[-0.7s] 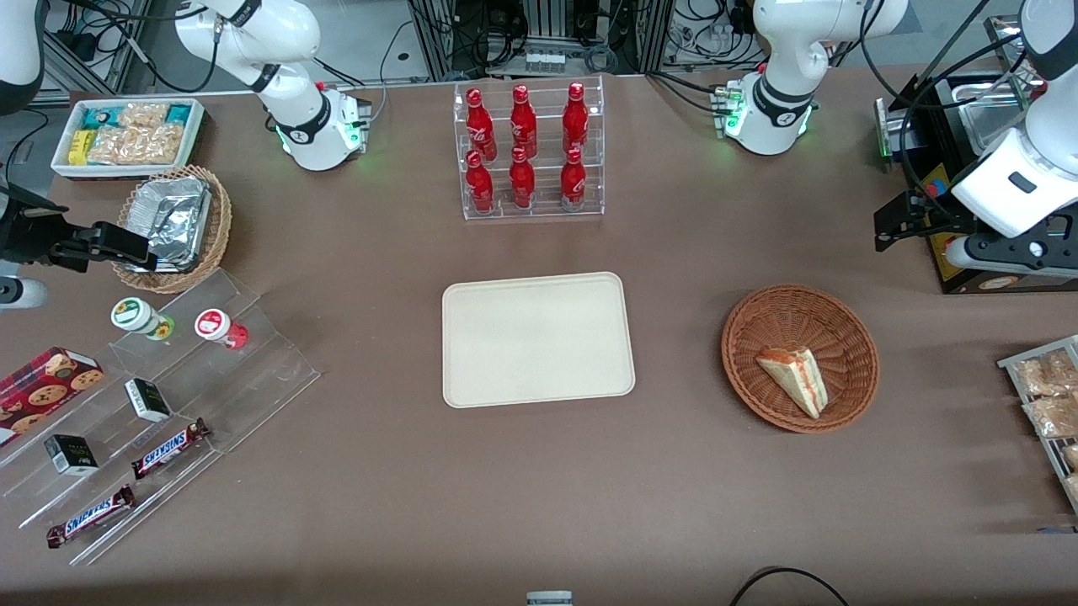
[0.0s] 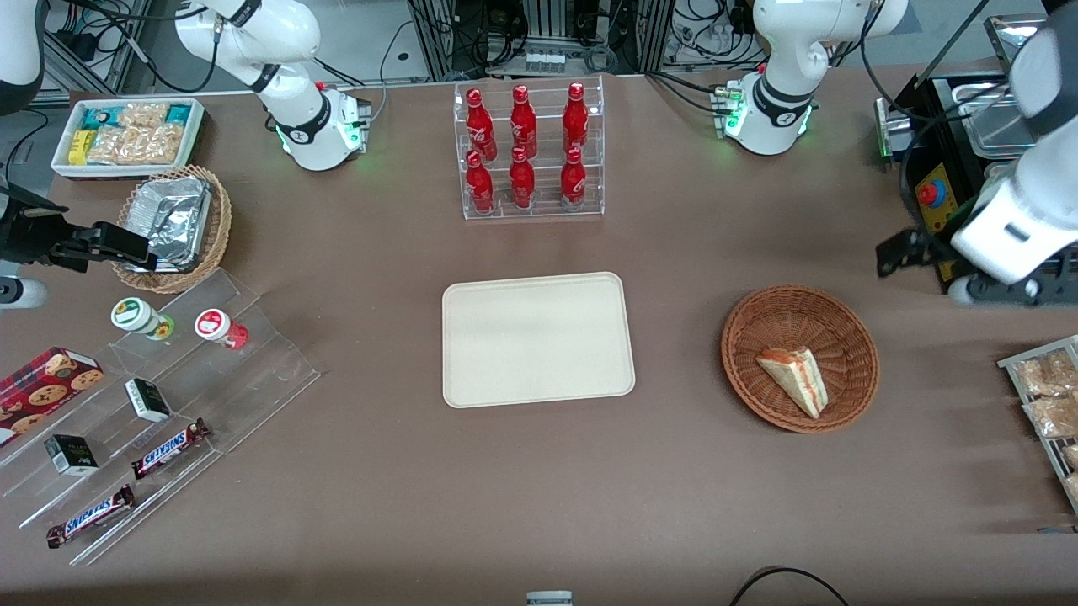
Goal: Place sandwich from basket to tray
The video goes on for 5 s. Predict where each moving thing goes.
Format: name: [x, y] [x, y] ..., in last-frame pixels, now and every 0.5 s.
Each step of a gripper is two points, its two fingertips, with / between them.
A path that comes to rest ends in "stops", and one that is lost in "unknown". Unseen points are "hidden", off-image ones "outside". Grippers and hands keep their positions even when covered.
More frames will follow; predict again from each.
triangular sandwich: [795, 379] [795, 379] [795, 379] [795, 379] [795, 379] [795, 379] [784, 377] [753, 370] [714, 363] [641, 352] [590, 346]
gripper: [883, 270]/[951, 271] [834, 334]/[886, 319] [804, 354]/[845, 330] [790, 369]/[826, 345] [784, 372]/[820, 348] [782, 372]/[816, 350] [795, 369]/[803, 364] [773, 364]/[780, 360] [707, 340]/[714, 338] [633, 325]/[641, 324] [580, 324]/[588, 323]

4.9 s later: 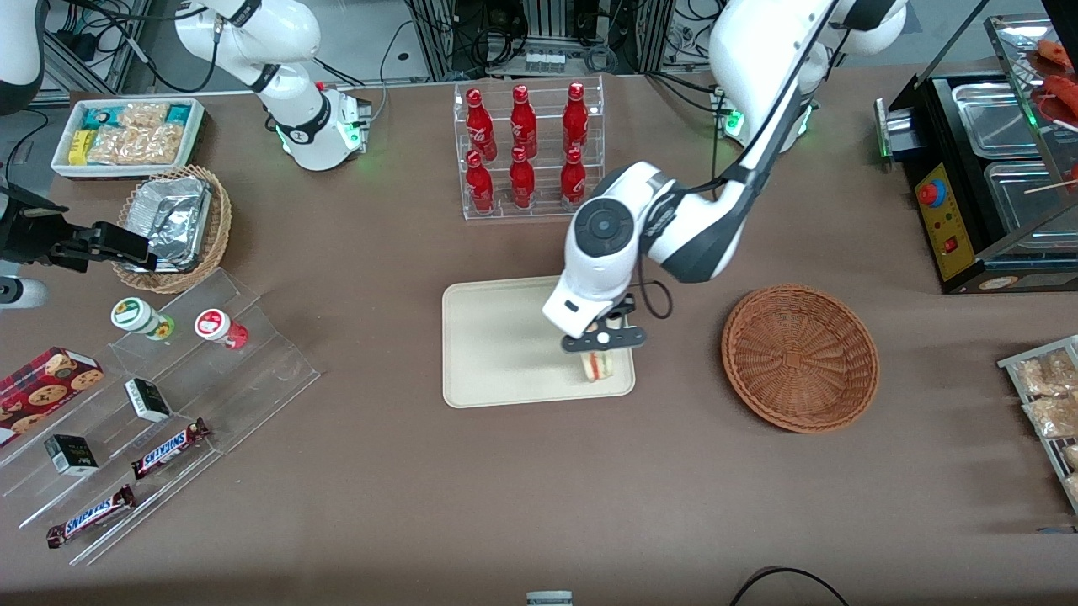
triangular sandwich: [593, 347] [570, 339] [546, 332] [536, 328] stops
gripper: [589, 324]/[596, 323] [547, 319]/[554, 319] [532, 309]/[539, 309] [529, 306]/[544, 306] [515, 302]/[560, 302] [555, 298]/[608, 292] [652, 289]/[711, 278] [731, 289]/[791, 278] [833, 262]/[898, 257] [858, 247]/[924, 242] [878, 267]/[947, 261]

